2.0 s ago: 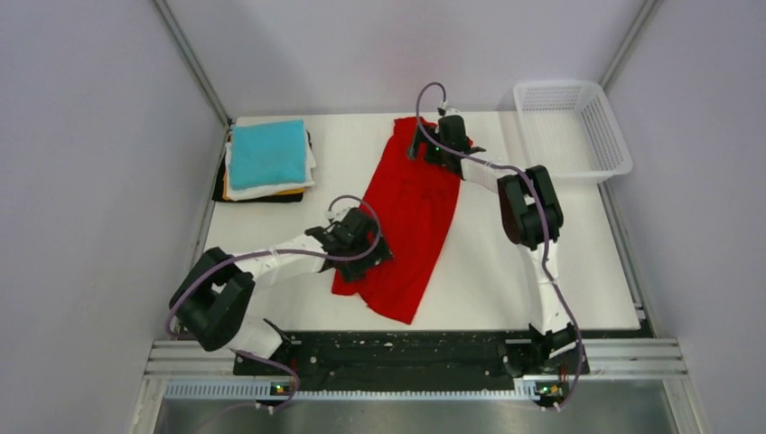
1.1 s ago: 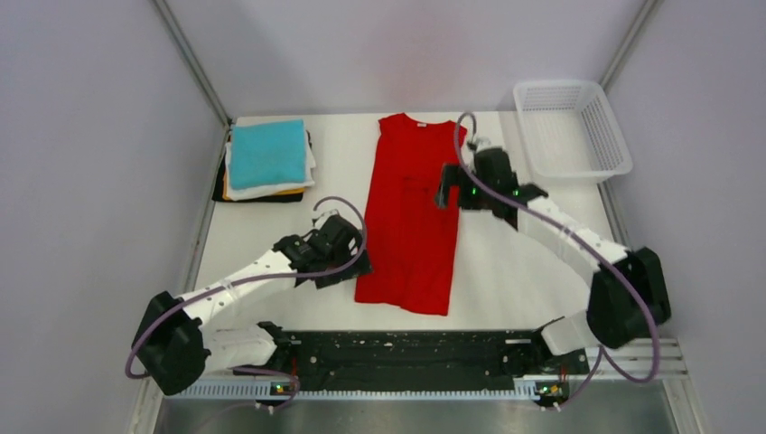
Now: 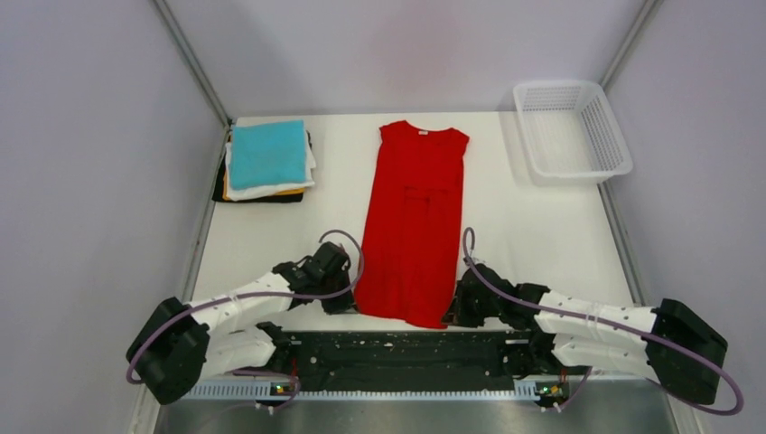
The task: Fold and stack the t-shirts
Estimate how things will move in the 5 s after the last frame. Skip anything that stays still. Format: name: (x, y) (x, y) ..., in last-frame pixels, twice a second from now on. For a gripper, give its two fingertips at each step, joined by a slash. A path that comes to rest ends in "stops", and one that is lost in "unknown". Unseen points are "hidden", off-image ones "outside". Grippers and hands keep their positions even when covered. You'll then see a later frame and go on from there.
red t-shirt: (414, 227) (416, 220) (417, 205) (418, 196) (418, 194) (418, 194) (418, 194) (417, 200) (415, 210) (414, 205) (414, 194)
robot's left gripper: (358, 309)/(358, 309) (370, 296)/(370, 296) (381, 224)/(381, 224) (379, 192)/(379, 192) (363, 193)/(391, 185) (347, 232)/(375, 222) (365, 242)/(369, 240) (368, 246)/(368, 246) (364, 271)/(364, 271) (373, 214)/(373, 214) (372, 164)/(372, 164)
robot's right gripper: (443, 320)/(443, 320) (440, 309)/(440, 309) (448, 242)/(448, 242) (451, 210)/(451, 210) (442, 191)/(464, 202) (444, 237)/(469, 247) (447, 246)/(463, 254) (457, 264)/(457, 264) (457, 278)/(457, 278) (463, 228)/(463, 228) (463, 173)/(463, 173)

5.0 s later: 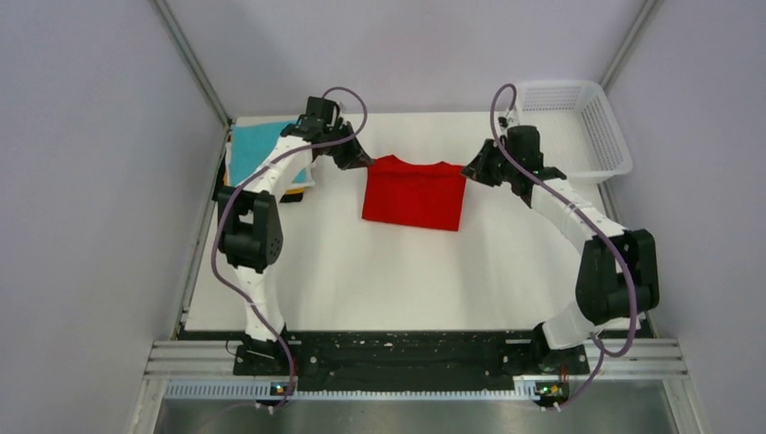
red t-shirt: (414, 193) (414, 180) (415, 180) (417, 181) (404, 177) (337, 162) (315, 146) (301, 133) (280, 139) (274, 143) (269, 146)
robot's left gripper: (372, 162)/(372, 162) (363, 152)/(380, 140) (357, 170)/(381, 159) (377, 173)/(390, 170) (369, 171)/(370, 171) (316, 131)/(316, 131) (299, 110)/(300, 110) (280, 96)/(281, 96) (239, 120)/(239, 120) (207, 141)/(239, 136) (228, 156)/(261, 143)
robot's right gripper: (463, 172)/(463, 172) (451, 153)/(465, 159) (452, 157)/(477, 166) (462, 171)/(488, 180) (473, 179)/(501, 187) (485, 181)/(516, 188) (486, 181)/(518, 188) (487, 183)/(518, 190) (488, 189)/(519, 197) (489, 193)/(521, 201) (498, 190)/(531, 199)

